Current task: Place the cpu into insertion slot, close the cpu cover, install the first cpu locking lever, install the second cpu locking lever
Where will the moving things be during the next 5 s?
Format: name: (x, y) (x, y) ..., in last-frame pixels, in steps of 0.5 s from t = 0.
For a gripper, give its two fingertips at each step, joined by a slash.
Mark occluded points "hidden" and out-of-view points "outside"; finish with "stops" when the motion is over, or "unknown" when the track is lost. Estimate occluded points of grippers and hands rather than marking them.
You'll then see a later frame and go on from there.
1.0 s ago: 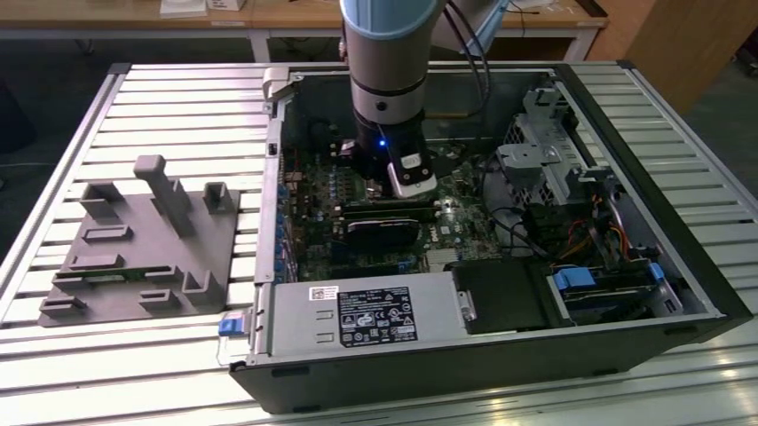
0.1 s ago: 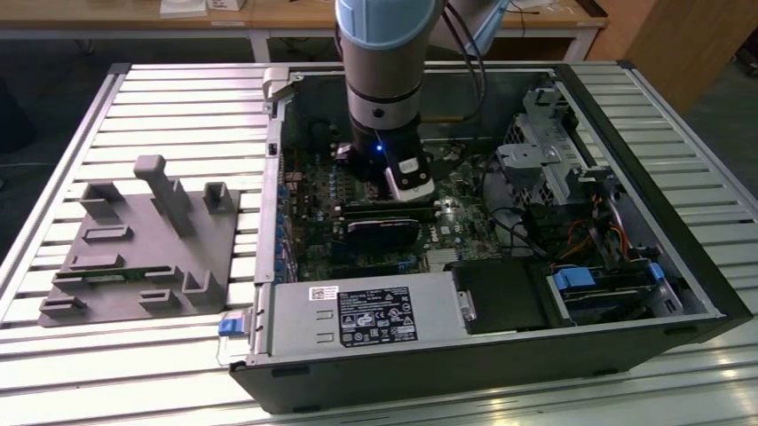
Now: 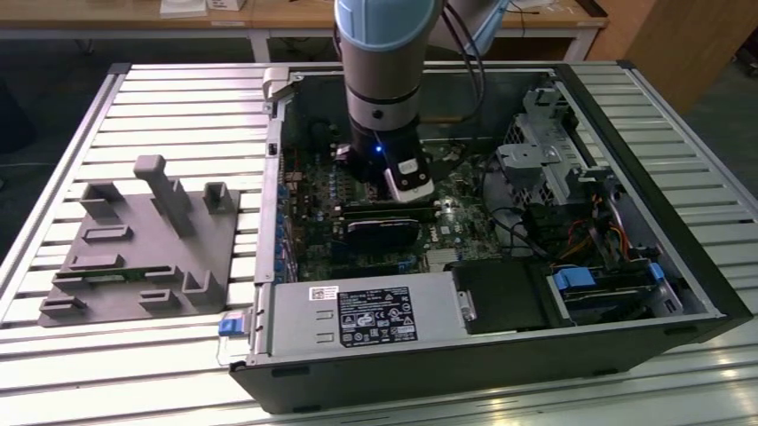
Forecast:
gripper: (386, 199)/(386, 199) (382, 202)/(382, 202) (379, 203)/(379, 203) (375, 202)/(374, 202) (370, 203)/(370, 203) (369, 205)/(368, 205) (368, 205)/(368, 205) (368, 205)/(368, 205) (367, 206)/(366, 206) (367, 205)/(366, 205) (367, 198)/(366, 198)

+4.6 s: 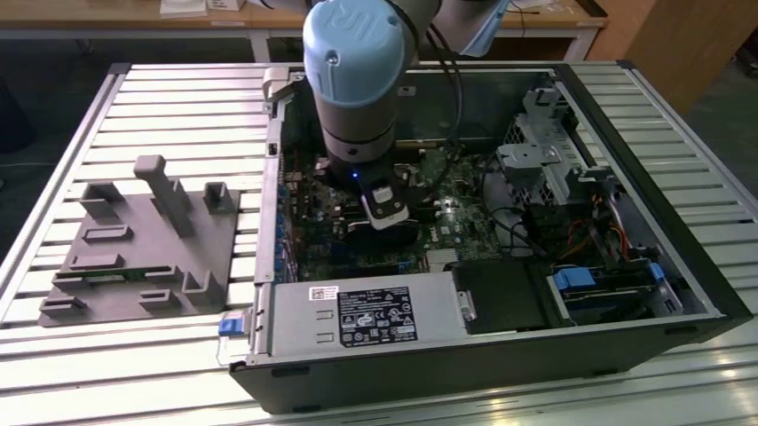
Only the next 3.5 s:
gripper: (367, 204)/(366, 204) (367, 197)/(366, 196) (369, 193)/(368, 193) (375, 197)/(374, 197) (379, 198)/(378, 198) (381, 193)/(381, 193) (384, 188)/(384, 188) (389, 185)/(388, 185)

